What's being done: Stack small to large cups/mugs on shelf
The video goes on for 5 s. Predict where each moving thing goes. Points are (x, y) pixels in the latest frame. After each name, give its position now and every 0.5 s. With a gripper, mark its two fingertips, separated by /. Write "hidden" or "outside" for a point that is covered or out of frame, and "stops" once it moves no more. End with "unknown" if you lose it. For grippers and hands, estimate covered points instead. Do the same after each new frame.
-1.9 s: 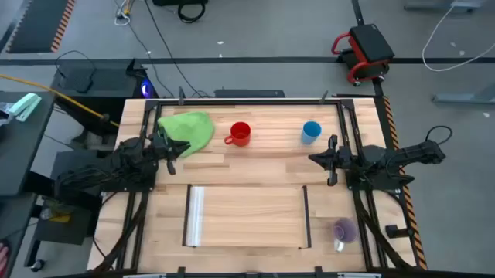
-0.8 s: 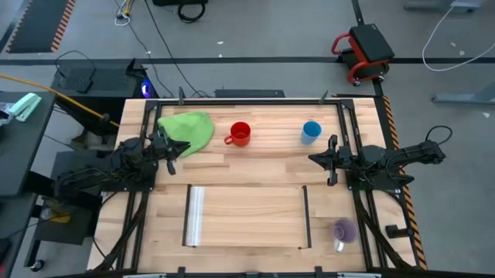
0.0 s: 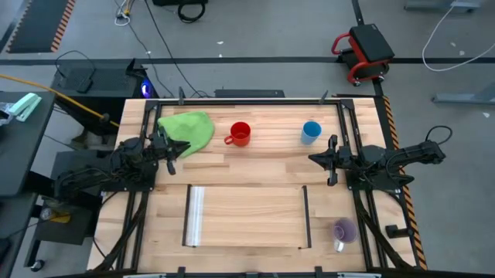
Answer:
robot's left gripper: (190, 143)/(191, 145) (190, 143)/(190, 145) (189, 141)/(190, 143) (182, 132)/(182, 134) (172, 126)/(172, 128) (172, 126)/(171, 128) (172, 124)/(171, 126) (172, 124)/(171, 126) (172, 125)/(171, 126) (173, 125)/(172, 126) (176, 126)/(175, 128)
robot's right gripper: (308, 156)/(308, 155) (308, 156)/(308, 155) (308, 156)/(308, 155) (316, 147)/(316, 146) (371, 117)/(371, 117) (373, 116)/(372, 116) (378, 115)/(378, 114) (349, 133)/(349, 133) (347, 164)/(348, 164) (356, 195)/(356, 195) (365, 221)/(365, 221)

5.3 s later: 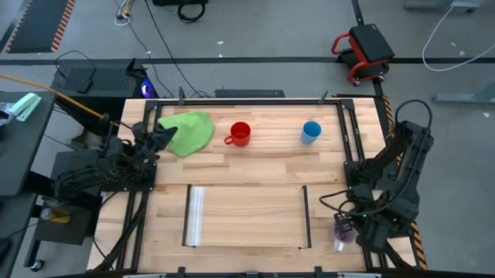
robot's right gripper: (355, 221)/(356, 221) (356, 222)/(358, 221) (359, 226)/(361, 226) (354, 225)/(356, 225) (351, 221)/(352, 221) (350, 224)/(354, 222) (349, 225)/(354, 222) (352, 224)/(356, 221) (350, 226)/(354, 224) (349, 227)/(353, 225) (346, 225)/(346, 224)

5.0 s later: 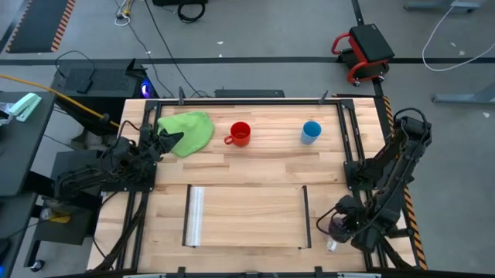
purple mug with white handle: (339, 232) (344, 225) (334, 222) (317, 217) (297, 214) (278, 212) (281, 215) (282, 218) (284, 216) (290, 216) (291, 217)
robot's right gripper: (346, 225)/(346, 224) (354, 214)/(354, 213) (345, 212)/(345, 212) (322, 191)/(322, 191) (294, 187)/(295, 186) (285, 198)/(286, 197) (290, 207)/(290, 206) (290, 204)/(290, 204) (289, 203)/(290, 203) (299, 203)/(299, 202) (299, 203)/(299, 203)

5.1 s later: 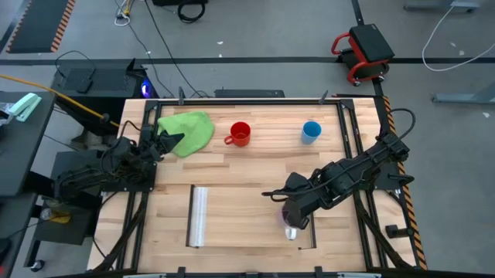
robot's left gripper: (184, 135)/(184, 135) (184, 135)/(184, 135) (184, 135)/(184, 135) (184, 135)/(184, 135) (168, 132)/(167, 133) (194, 153)/(193, 154) (219, 188)/(218, 189) (235, 218)/(235, 218) (248, 234)/(248, 234) (277, 234)/(277, 234) (281, 234)/(281, 234)
robot's right gripper: (299, 204)/(299, 203) (299, 204)/(300, 204) (298, 206)/(301, 202) (299, 199)/(301, 195) (310, 188)/(313, 185) (319, 204)/(319, 204) (322, 211)/(322, 211) (313, 215)/(313, 215) (310, 219)/(310, 219) (309, 215)/(309, 215) (307, 216)/(307, 216)

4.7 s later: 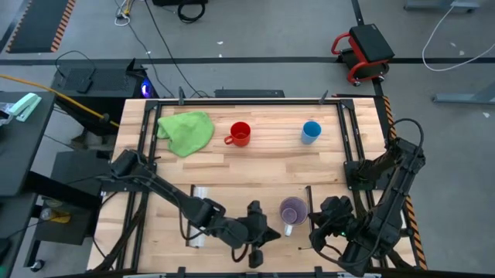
robot's left gripper: (280, 236)/(280, 237) (282, 233)/(282, 234) (283, 230)/(283, 230) (283, 230)/(283, 231) (283, 231)/(283, 231) (278, 229)/(278, 229) (262, 208)/(262, 209) (243, 175)/(244, 176) (216, 145)/(216, 146) (201, 128)/(202, 129) (189, 116)/(189, 117)
robot's right gripper: (309, 215)/(309, 215) (305, 214)/(305, 214) (303, 211)/(303, 211) (302, 210)/(302, 210) (304, 211)/(304, 211) (312, 214)/(312, 214) (317, 207)/(317, 207) (316, 199)/(316, 199) (316, 197)/(317, 196) (321, 180)/(321, 180) (323, 152)/(324, 152)

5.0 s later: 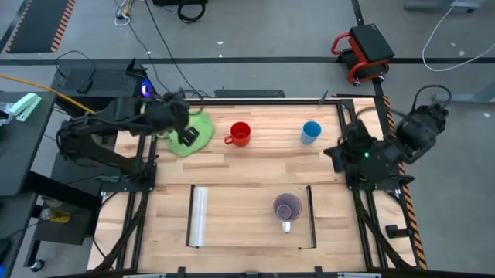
robot's right gripper: (323, 152)/(324, 152) (322, 129)/(323, 129) (325, 111)/(330, 109) (332, 117)/(337, 116) (324, 125)/(329, 123) (317, 125)/(322, 124) (315, 125)/(320, 124) (316, 126)/(322, 125) (317, 134)/(322, 133) (315, 132)/(319, 131) (315, 130)/(316, 130)

